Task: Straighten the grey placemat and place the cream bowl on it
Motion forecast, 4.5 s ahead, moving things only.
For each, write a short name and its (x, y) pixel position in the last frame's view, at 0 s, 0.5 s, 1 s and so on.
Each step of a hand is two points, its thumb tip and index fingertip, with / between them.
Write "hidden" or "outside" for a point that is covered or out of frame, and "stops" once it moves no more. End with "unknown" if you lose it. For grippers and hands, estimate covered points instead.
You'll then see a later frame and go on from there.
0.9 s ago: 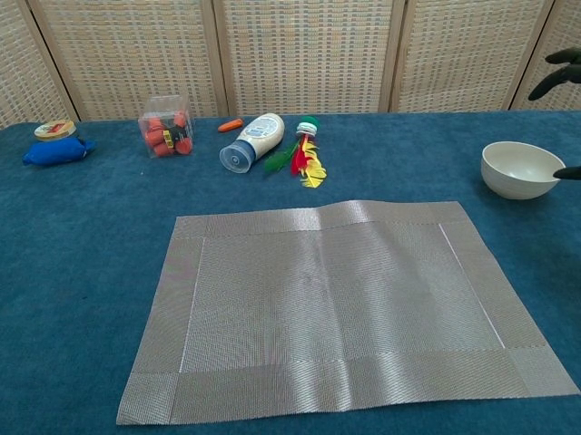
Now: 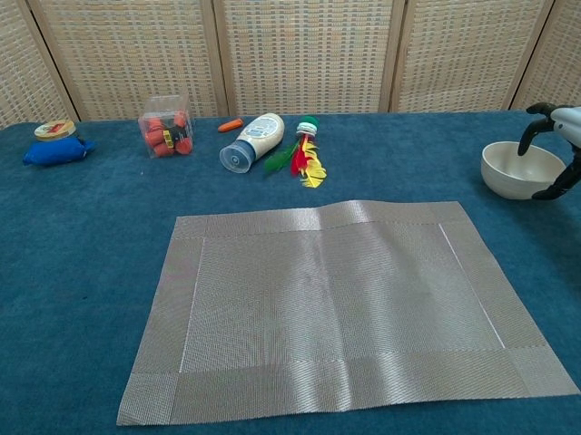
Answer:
cream bowl: (522, 170) (522, 170) (521, 170) (522, 164) (525, 154) (490, 154) (410, 162) (353, 218) (351, 253) (333, 279)
five-fingered robot hand: (533, 196)/(520, 154) (541, 201)/(536, 172) (528, 199)/(532, 176) (522, 193)/(534, 175) (520, 189)/(535, 174) (487, 194)/(502, 179) (410, 209)/(426, 192) (361, 274)/(377, 256) (364, 305)/(373, 286) (369, 321)/(354, 293)

